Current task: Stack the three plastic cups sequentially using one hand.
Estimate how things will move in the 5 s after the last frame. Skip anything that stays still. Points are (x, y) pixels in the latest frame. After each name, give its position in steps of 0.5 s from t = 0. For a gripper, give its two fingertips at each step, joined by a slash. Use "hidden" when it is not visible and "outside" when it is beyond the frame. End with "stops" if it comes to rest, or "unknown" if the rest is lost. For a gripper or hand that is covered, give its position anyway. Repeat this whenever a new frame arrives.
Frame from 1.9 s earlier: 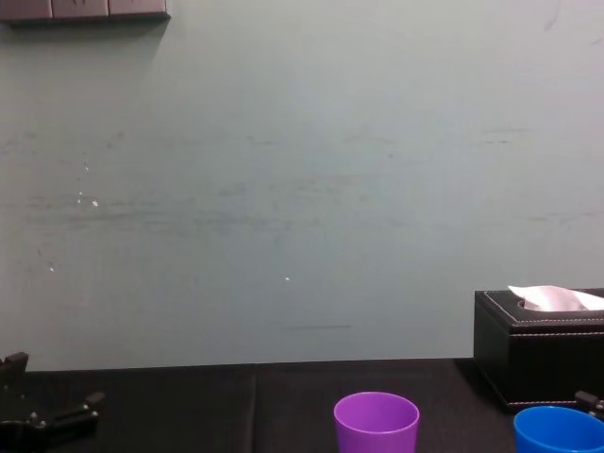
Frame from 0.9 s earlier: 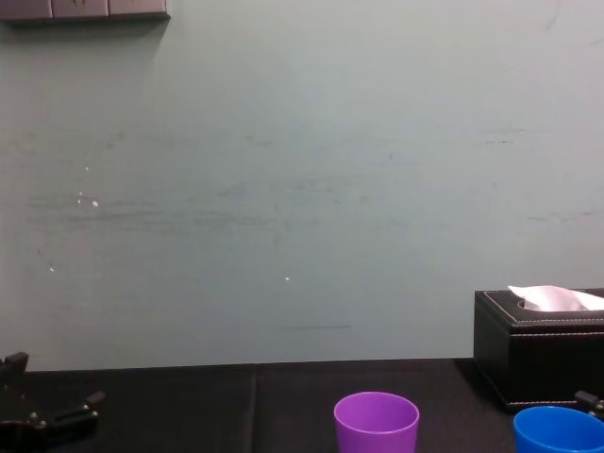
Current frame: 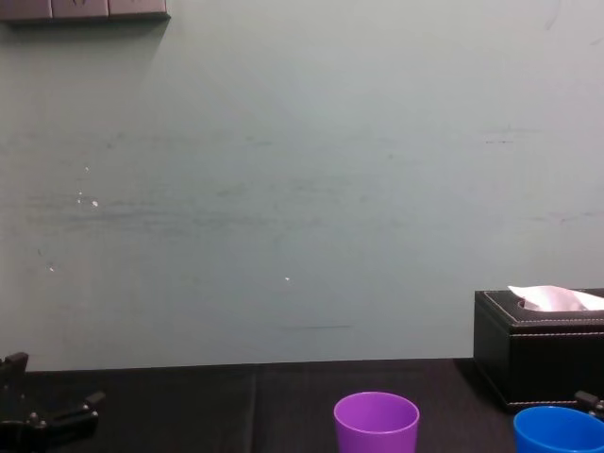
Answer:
right gripper: (579, 397)/(602, 368) (579, 397)/(602, 368) (580, 384)/(602, 356) outside outside outside outside outside outside outside (509, 448)/(569, 434)

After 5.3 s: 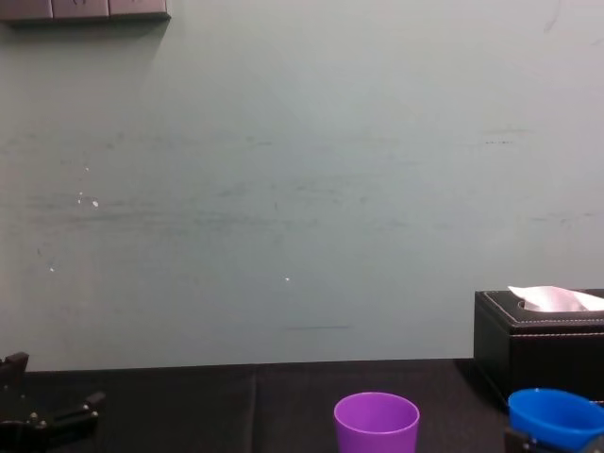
blue plastic cup: (556, 440) (543, 379) (466, 348) (389, 316) (379, 340) (378, 354) (375, 361) (376, 365) (376, 394) (376, 430) (376, 430)
right gripper: (507, 442)/(566, 423) (498, 364)/(552, 346) (422, 331)/(475, 313) (345, 297)/(398, 280) (335, 324)/(390, 302) (333, 338)/(388, 316) (331, 344)/(386, 322) (332, 348)/(387, 325) (330, 350)/(388, 325) (327, 353)/(390, 324) (328, 341)/(392, 313)

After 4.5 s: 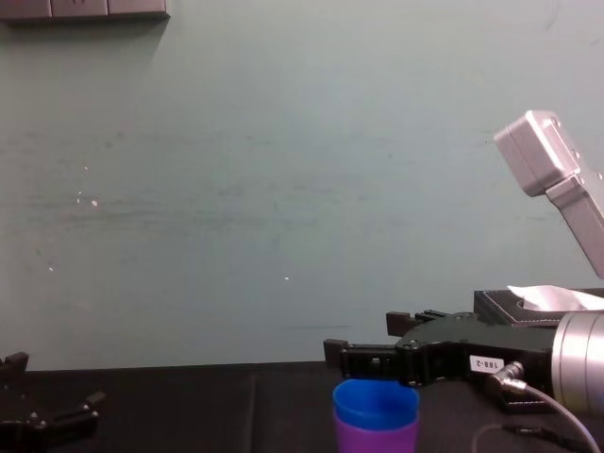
right gripper: (327, 353)/(390, 324) (328, 341)/(392, 313) (356, 351)/(419, 320) (423, 397)/(484, 355) (463, 424)/(523, 377) outside outside outside outside outside outside

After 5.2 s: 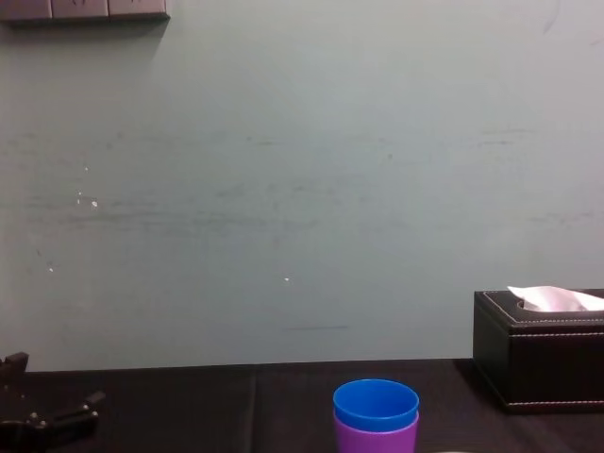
yellow-green plastic cup: hidden (471, 437) (424, 370) (386, 331) (369, 346) (370, 370) (372, 389) (372, 396) (373, 403) (374, 411) (375, 419)
right gripper: outside (428, 432)/(481, 394) (382, 357)/(434, 328) (345, 315)/(394, 292) (330, 332)/(379, 307) (332, 358)/(381, 333) (334, 378)/(383, 352) (334, 386)/(383, 360) (348, 371)/(402, 345) (366, 351)/(426, 326) (383, 331)/(449, 307)

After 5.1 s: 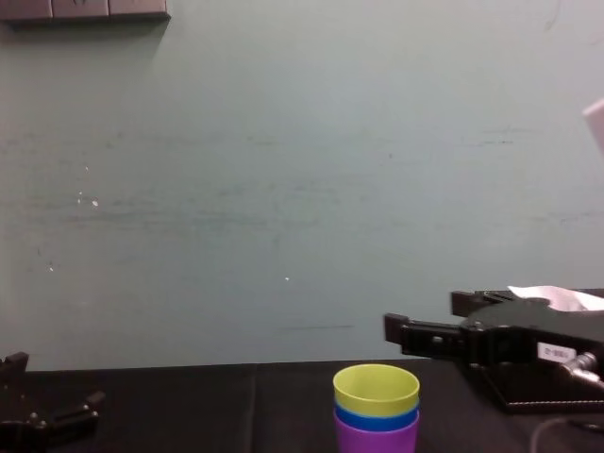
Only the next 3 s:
right gripper: (387, 327)/(454, 303) (456, 348)/(531, 326) (464, 368)/(546, 345) stops

